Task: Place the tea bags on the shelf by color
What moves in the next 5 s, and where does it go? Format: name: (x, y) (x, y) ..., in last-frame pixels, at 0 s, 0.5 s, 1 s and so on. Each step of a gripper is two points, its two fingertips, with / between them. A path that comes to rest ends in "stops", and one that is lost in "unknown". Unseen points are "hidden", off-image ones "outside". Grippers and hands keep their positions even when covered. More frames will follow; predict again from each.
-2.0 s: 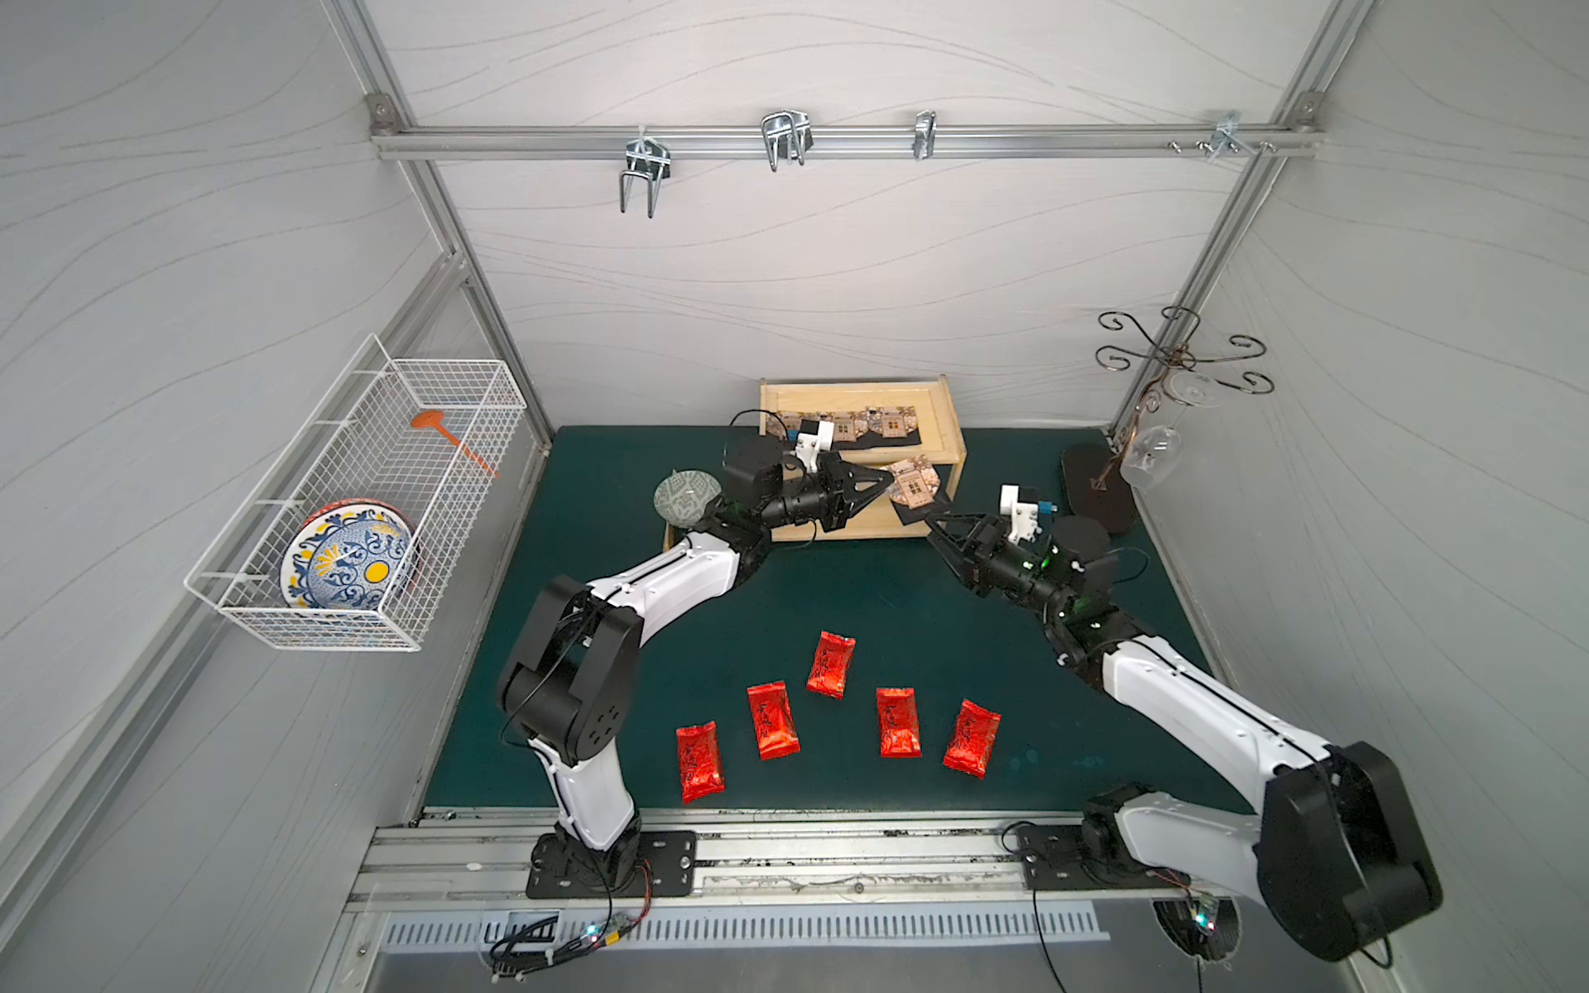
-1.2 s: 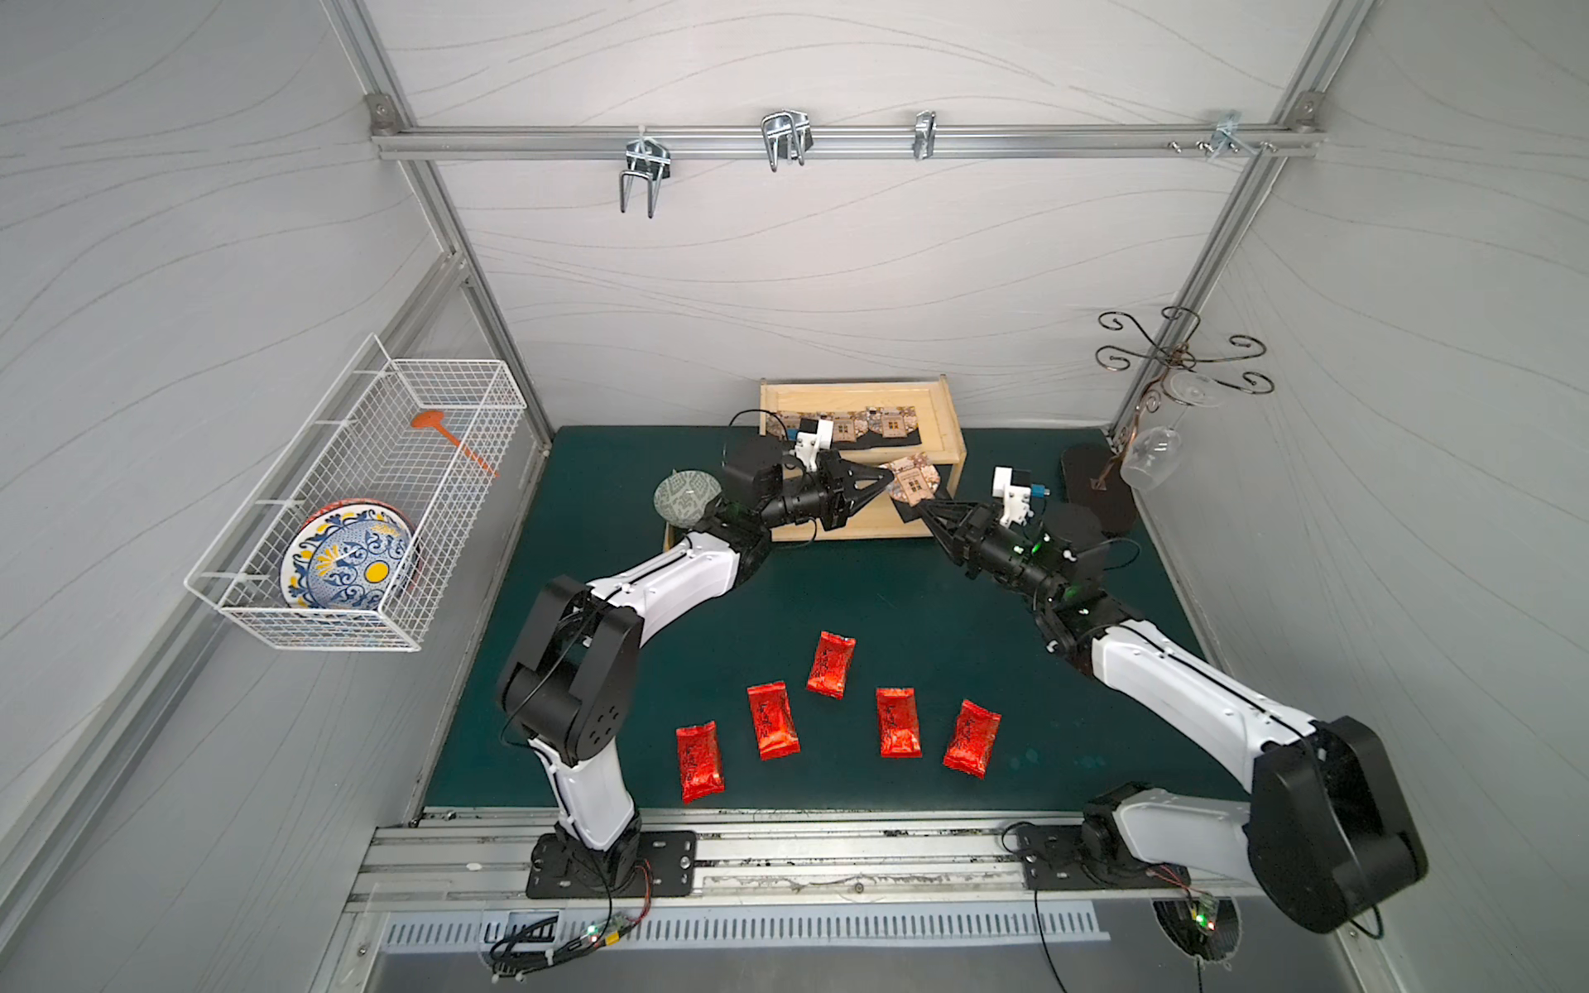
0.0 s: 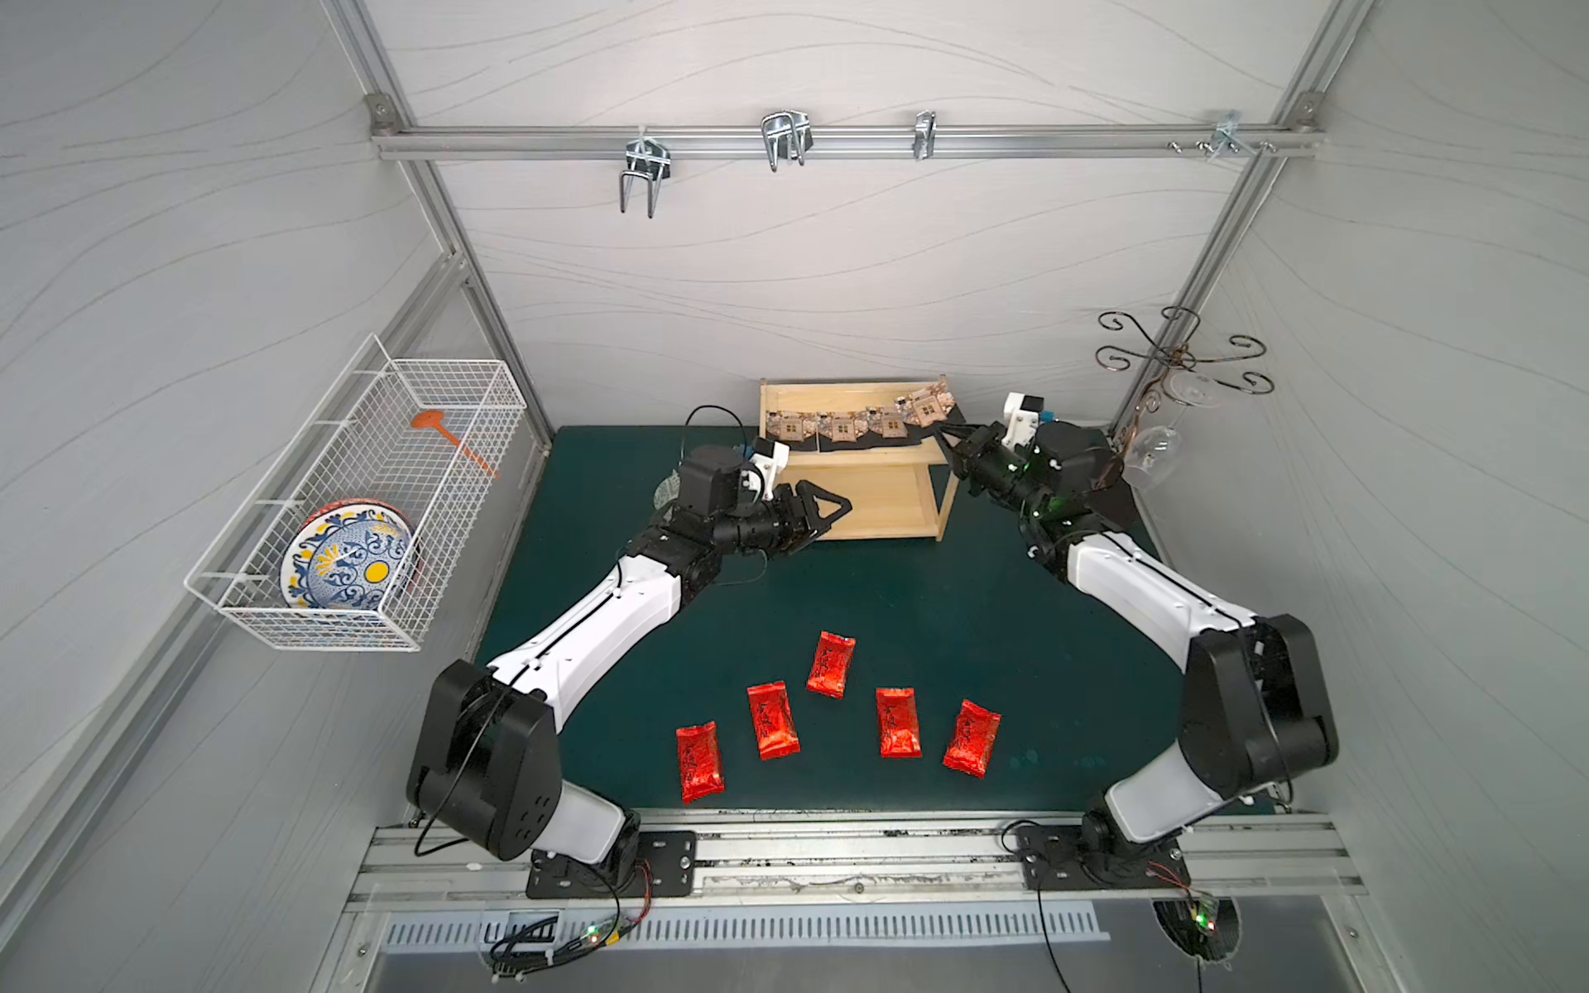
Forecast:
left gripper: (852, 501)/(852, 509) (843, 513)/(843, 521) (841, 517)/(841, 525) (839, 519)/(839, 526) (837, 519)/(837, 526) (837, 516)/(837, 524) (810, 554)/(808, 563) (794, 598)/(790, 610) (788, 615)/(783, 628) stops
right gripper: (938, 432)/(938, 439) (931, 433)/(931, 440) (925, 433)/(926, 443) (924, 427)/(926, 444) (926, 412)/(929, 444) (931, 412)/(936, 454) (890, 510)/(892, 532) (843, 626)/(853, 648) (819, 676)/(838, 704) (839, 649)/(851, 670) (842, 637)/(850, 655)

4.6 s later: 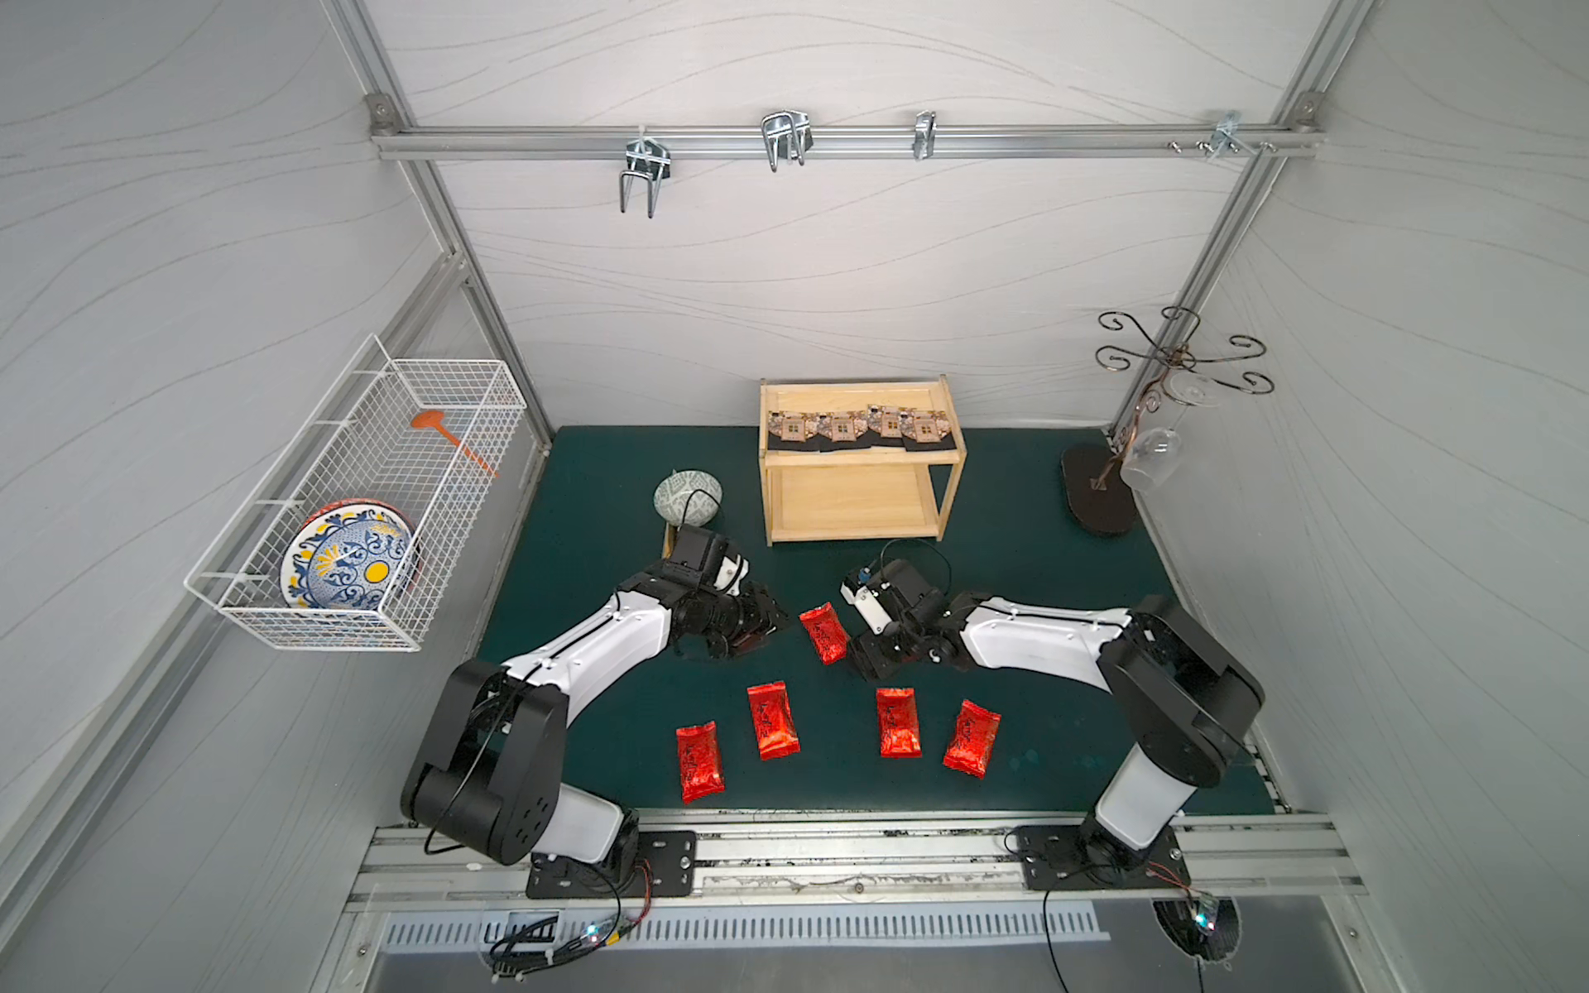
red tea bag: (824, 633) (823, 633) (822, 633) (826, 632) (829, 631) (834, 616) (843, 588) (852, 561) stops
left gripper: (787, 611)/(780, 626) (792, 603)/(780, 621) (799, 599)/(784, 619) (808, 605)/(799, 618) (812, 608)/(807, 616) (814, 596)/(810, 603) (819, 573)/(816, 579) (823, 550)/(823, 555) stops
right gripper: (844, 643)/(854, 663) (841, 636)/(850, 654) (839, 633)/(847, 649) (842, 636)/(849, 650) (844, 634)/(852, 649) (852, 619)/(858, 636) (867, 592)/(871, 614) (882, 566)/(883, 592) (885, 551)/(886, 579) (879, 557)/(880, 571) (876, 563)/(876, 568)

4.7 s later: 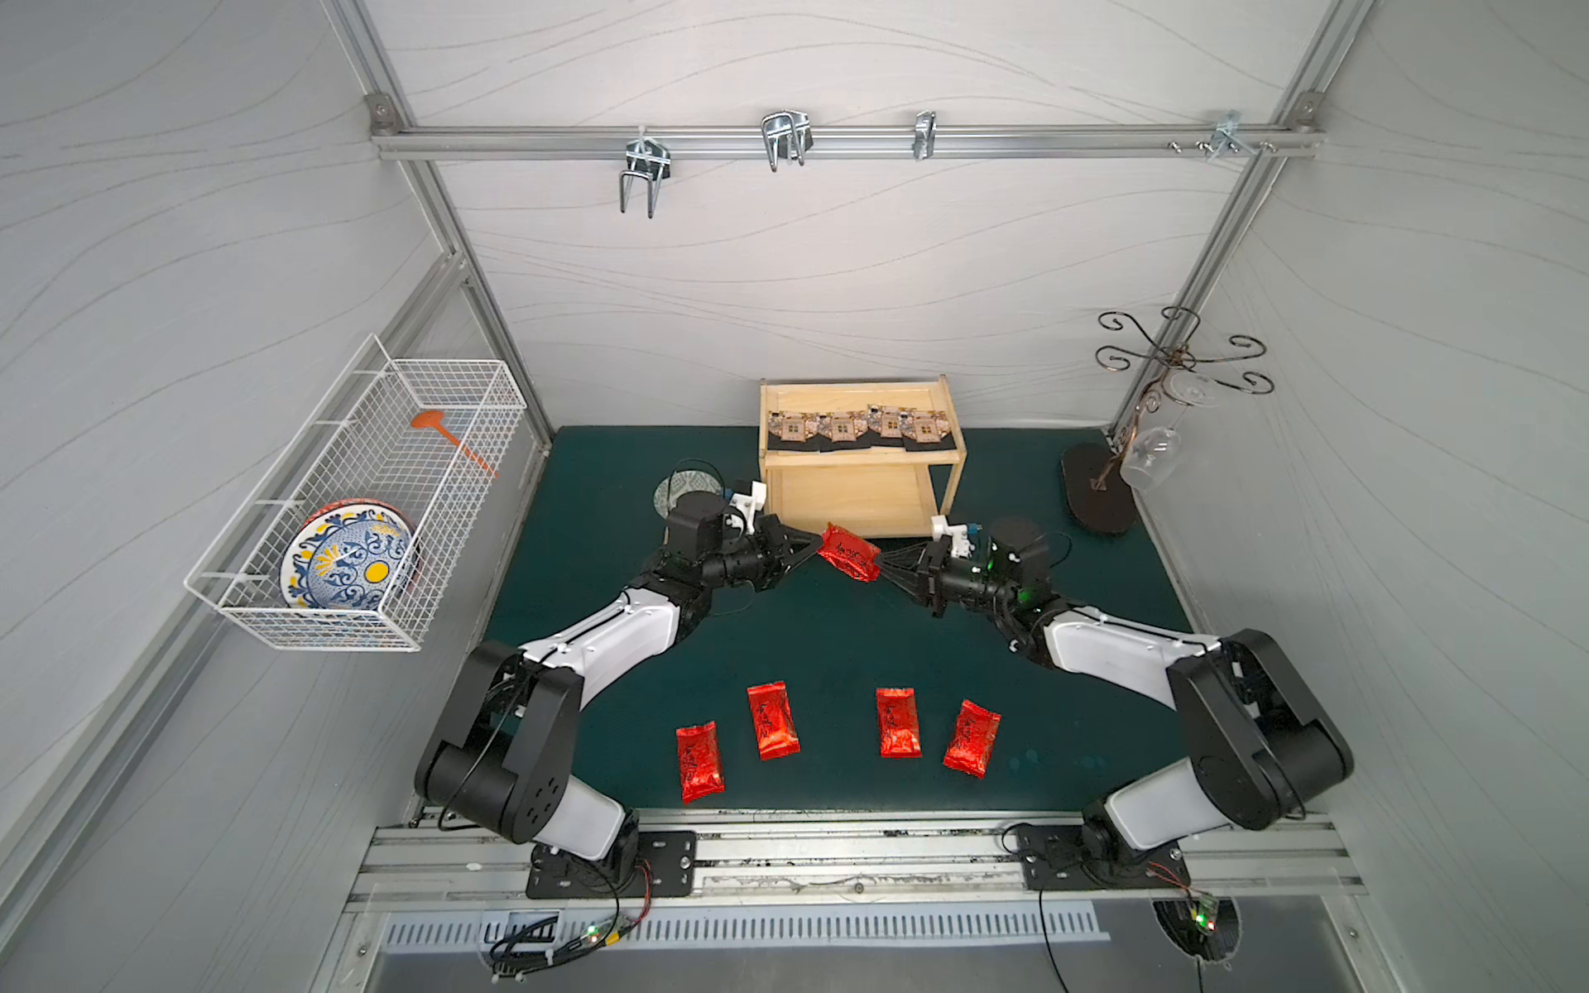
red tea bag: (849, 554) (849, 554) (841, 552) (822, 531) (802, 510) (793, 503) stops
left gripper: (824, 539)/(824, 544) (824, 536)/(824, 544) (808, 549)/(799, 570) (774, 569)/(765, 591) (739, 588)/(731, 612) (728, 593)/(722, 618) (725, 593)/(720, 618) (728, 594)/(720, 618) (730, 598)/(722, 620) (729, 619)/(721, 641) (737, 645)/(727, 664)
right gripper: (876, 561)/(876, 568) (876, 564)/(876, 568) (866, 560)/(867, 563) (837, 538)/(839, 539) (807, 517)/(812, 515) (795, 510)/(801, 508) (788, 509)/(796, 507) (784, 513)/(795, 510) (782, 530)/(800, 525) (786, 606)/(797, 624) (765, 687)/(786, 714)

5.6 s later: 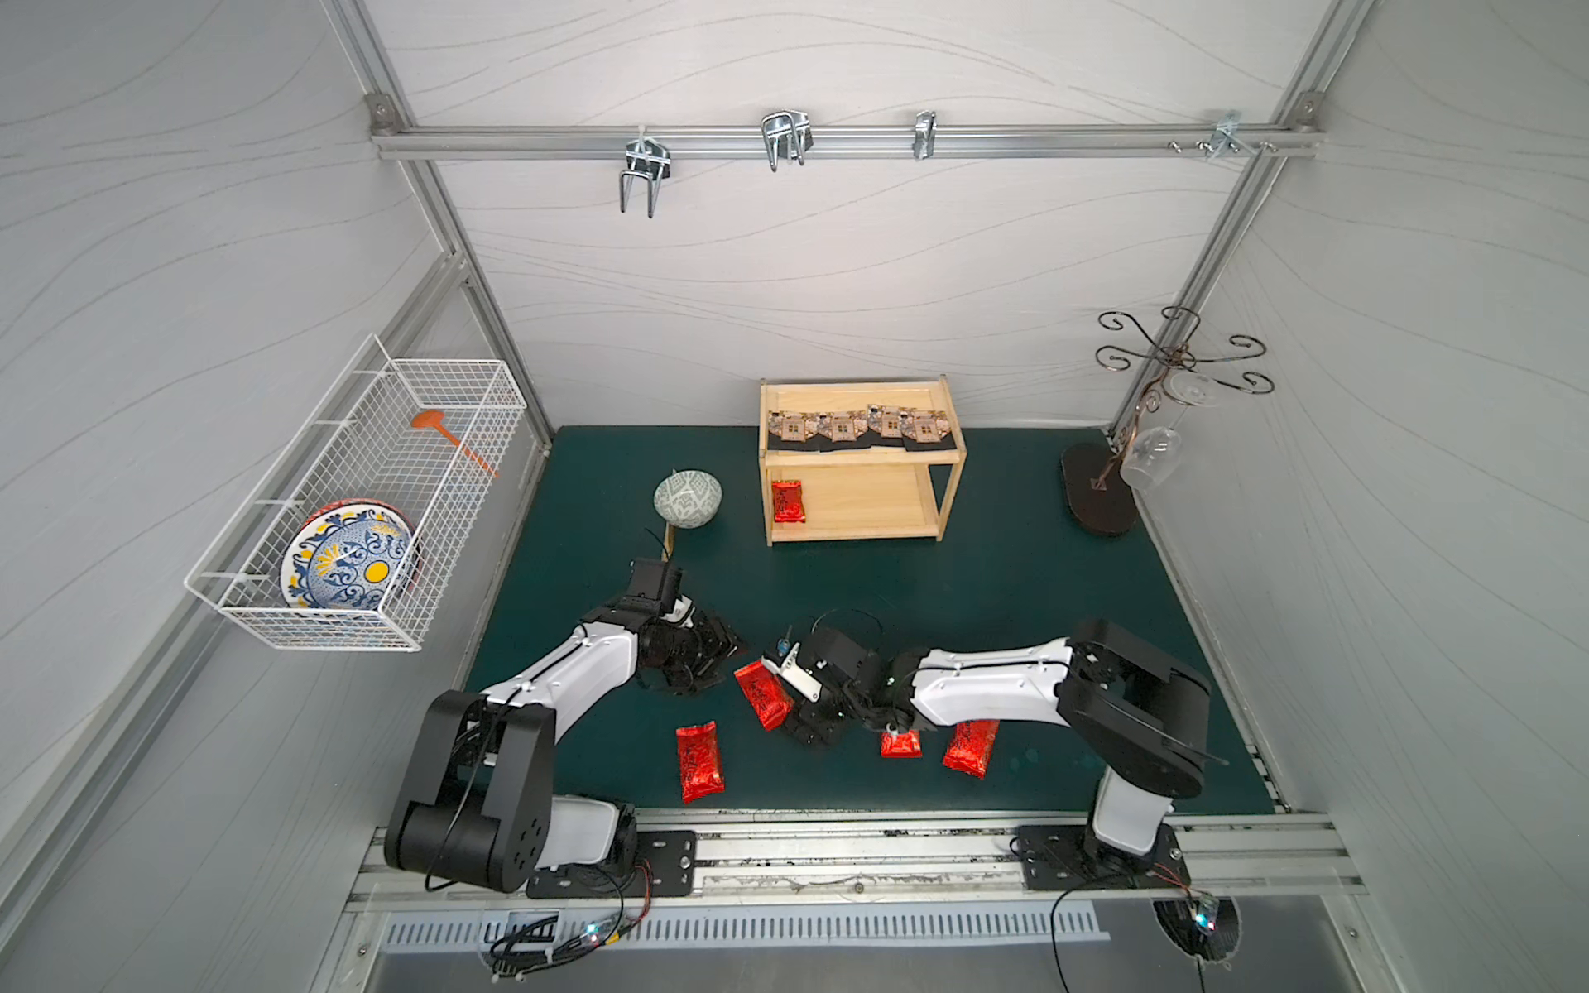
red tea bag: (765, 695) (760, 680) (757, 680) (757, 681) (757, 683) (759, 681) (757, 675) (766, 650) (793, 610) (809, 580) (812, 577)
left gripper: (747, 643)/(730, 668) (737, 643)/(718, 670) (732, 636)/(713, 665) (738, 644)/(717, 672) (744, 652)/(722, 679) (739, 659)/(728, 675) (732, 662)/(727, 670) (740, 641)/(736, 649) (764, 604)/(763, 610) (779, 578)/(779, 583) (784, 574)/(782, 582)
right gripper: (772, 712)/(794, 737) (794, 690)/(812, 710) (775, 688)/(797, 710) (776, 686)/(796, 709) (777, 685)/(795, 708) (779, 685)/(796, 708) (784, 671)/(802, 692) (842, 588)/(850, 606) (857, 569)/(864, 588) (848, 571)/(854, 586) (840, 578)/(844, 586)

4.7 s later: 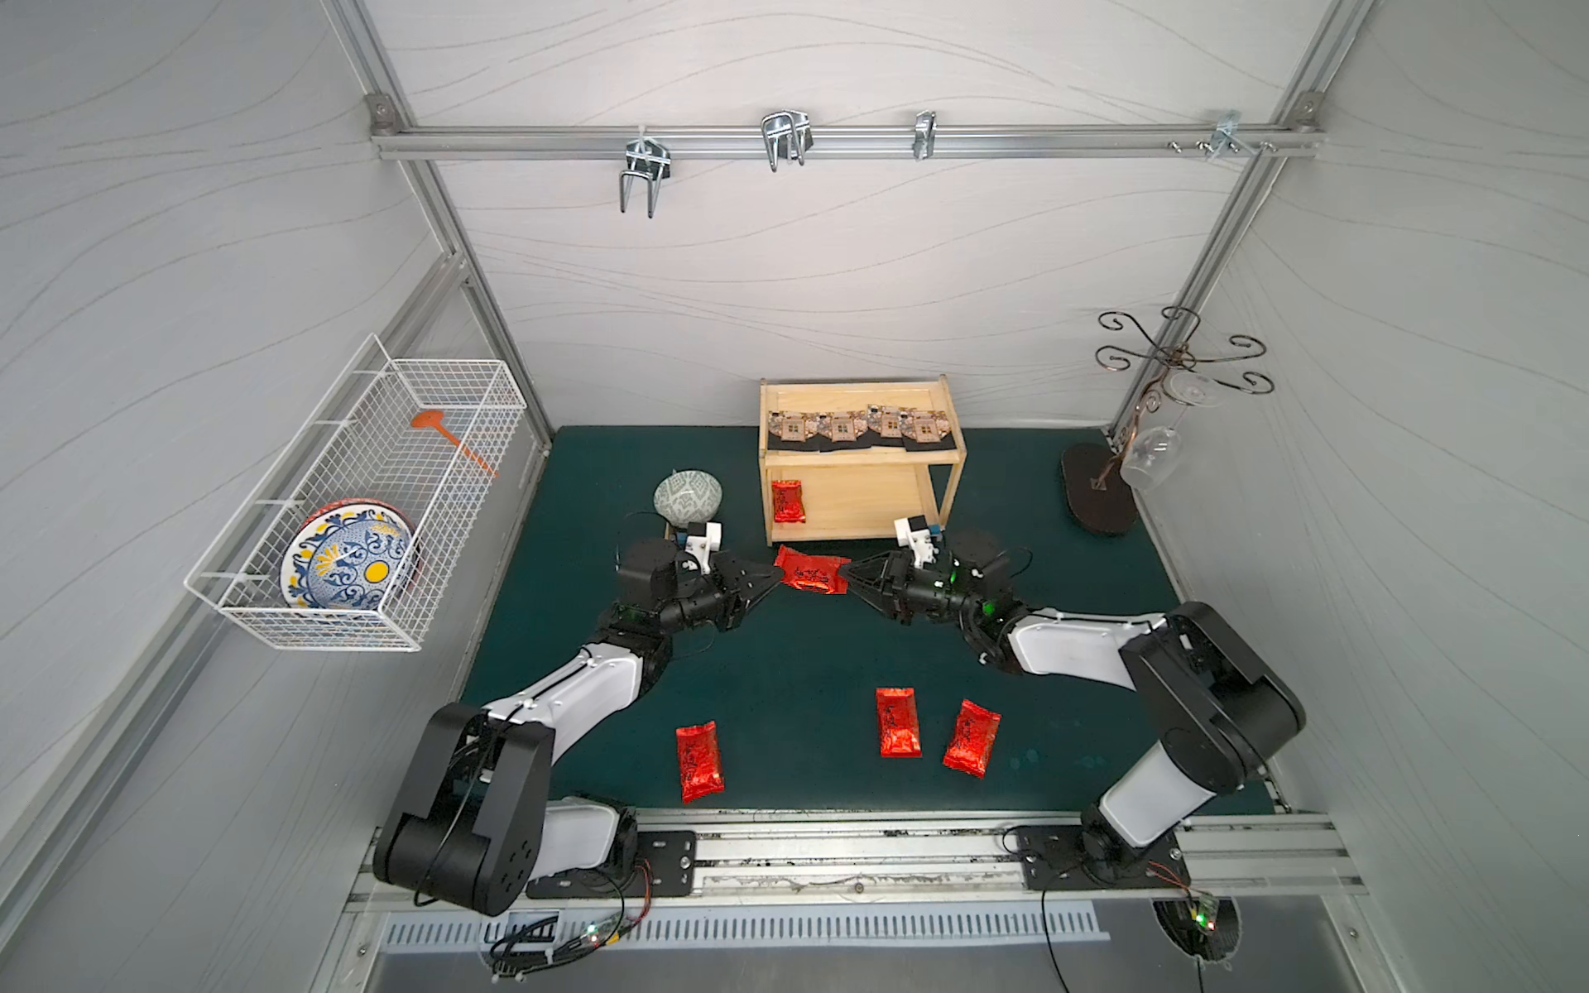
red tea bag: (812, 571) (812, 581) (824, 546) (828, 548) (852, 528) (843, 505) (826, 499) stops
left gripper: (782, 571)/(782, 576) (785, 576)/(782, 586) (758, 576)/(753, 592) (748, 587)/(744, 608) (743, 592)/(738, 614) (744, 599)/(739, 621) stops
right gripper: (842, 571)/(847, 583) (839, 583)/(842, 588) (852, 546)/(852, 551) (850, 548)/(851, 552) (862, 538)/(868, 537) (845, 520)/(853, 515) (828, 514)/(836, 511) (823, 512)/(830, 509) (819, 509)/(827, 506) (814, 509)/(827, 506) (812, 511)/(838, 500)

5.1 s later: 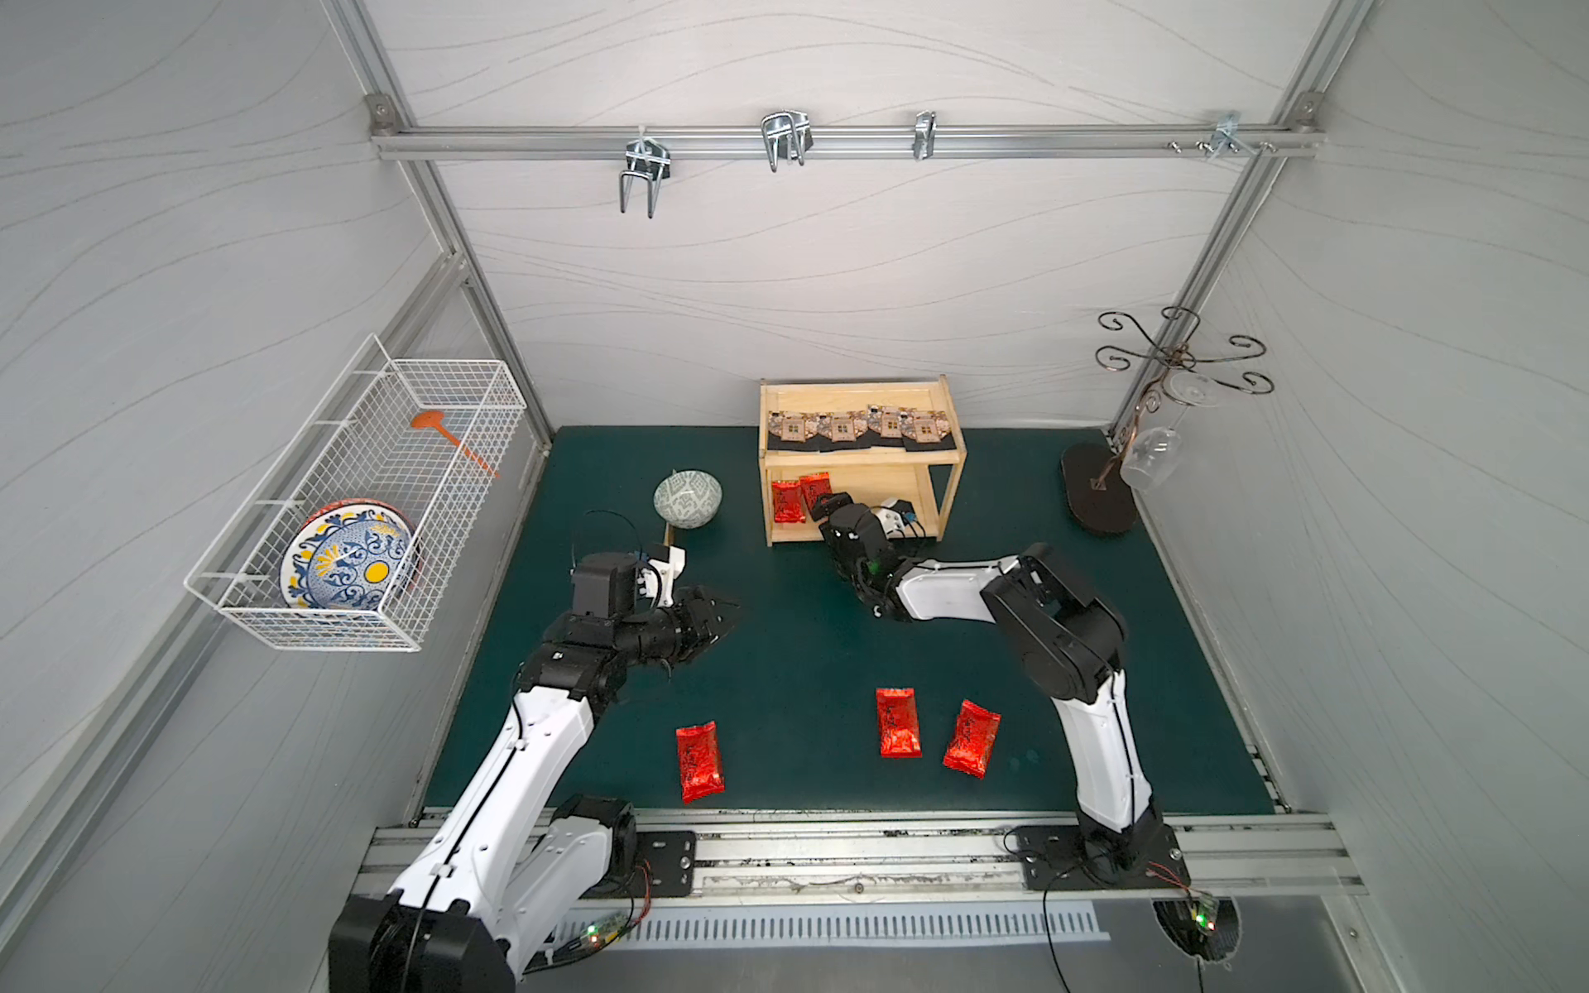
red tea bag: (896, 722) (896, 722) (896, 722) (896, 722) (893, 717) (875, 688) (850, 660) stops
left gripper: (732, 603)/(727, 626) (735, 591)/(730, 613) (750, 596)/(742, 616) (781, 623)/(774, 645) (791, 626)/(784, 648) (788, 614)/(781, 636) (787, 607)/(780, 629) (803, 615)/(791, 635) (828, 632)/(811, 654) stops
right gripper: (812, 511)/(839, 499) (802, 566)/(819, 541) (869, 544)/(876, 514) (875, 673)/(886, 698) (868, 707)/(884, 751) (852, 690)/(872, 730) (836, 678)/(860, 708) (845, 662)/(866, 689) (868, 677)/(880, 699) (874, 671)/(884, 693) (882, 655)/(892, 673)

